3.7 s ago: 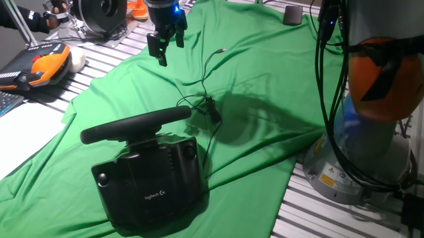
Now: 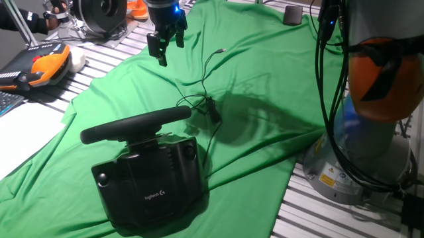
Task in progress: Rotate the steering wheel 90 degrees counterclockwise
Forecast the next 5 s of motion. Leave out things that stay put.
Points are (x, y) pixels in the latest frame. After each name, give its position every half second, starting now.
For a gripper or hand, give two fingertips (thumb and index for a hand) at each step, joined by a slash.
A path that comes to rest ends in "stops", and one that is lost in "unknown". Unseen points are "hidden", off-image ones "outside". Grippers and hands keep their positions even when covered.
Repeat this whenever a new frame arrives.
gripper: (164, 64)/(179, 47) (164, 64)/(179, 47) (169, 64)/(176, 53) (173, 61)/(174, 58) (173, 59)/(173, 59) (173, 59)/(173, 59) (173, 59)/(173, 59) (172, 60)/(172, 60) (172, 60)/(172, 60) (167, 68)/(167, 68) (164, 86)/(164, 86)

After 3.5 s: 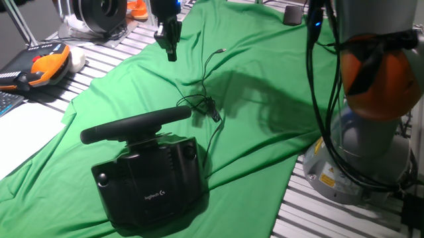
human hand: outside outside outside outside outside outside (37, 3)/(45, 0) (31, 5)/(38, 1) (28, 6)/(35, 2) stops
gripper: (172, 60)/(172, 60) (172, 61)/(172, 61) (167, 71)/(167, 71) (161, 89)/(161, 89) (154, 97)/(154, 97) (154, 97)/(154, 97) (151, 96)/(151, 96) (133, 100)/(133, 100) (119, 114)/(119, 114) (121, 121)/(121, 121) (121, 121)/(121, 121)

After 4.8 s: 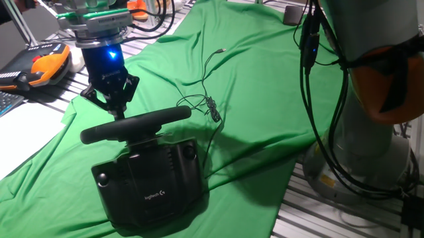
gripper: (121, 121)/(121, 121) (121, 121)/(121, 121) (121, 121)/(121, 121) (113, 127)/(113, 127) (118, 125)/(118, 125) (118, 128)/(118, 128) (123, 127)/(123, 127) (132, 125)/(132, 125) (137, 122)/(137, 122) (139, 123)/(139, 123) (142, 123)/(142, 123)

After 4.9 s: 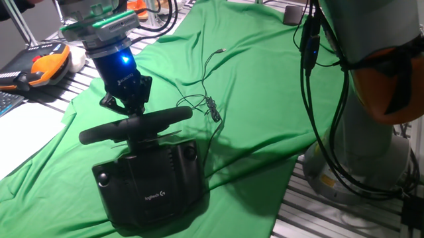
human hand: (30, 5)/(38, 1) (32, 5)/(40, 1) (34, 5)/(42, 1) (36, 5)/(44, 1) (36, 5)/(44, 1) (36, 5)/(44, 1) (37, 5)/(45, 1) (38, 5)/(45, 1) (39, 5)/(47, 1) (42, 6)/(51, 1) (44, 6)/(53, 1)
gripper: (141, 123)/(141, 123) (144, 122)/(144, 122) (148, 120)/(148, 120) (150, 120)/(150, 120) (151, 119)/(151, 119) (151, 117)/(151, 117) (153, 114)/(153, 114) (155, 113)/(155, 113) (157, 113)/(157, 113) (156, 114)/(156, 114) (155, 116)/(155, 116)

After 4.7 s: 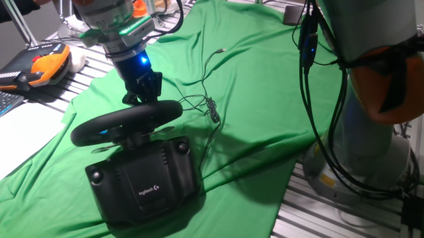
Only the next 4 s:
black Logitech steering wheel: (137, 164) (135, 166) (133, 167) (132, 169) stops
gripper: (156, 115)/(156, 115) (154, 117)/(154, 117) (150, 119)/(150, 119) (149, 120)/(149, 120) (148, 117)/(148, 117) (146, 105)/(146, 105) (138, 92)/(138, 92) (141, 91)/(141, 91) (146, 92)/(146, 92)

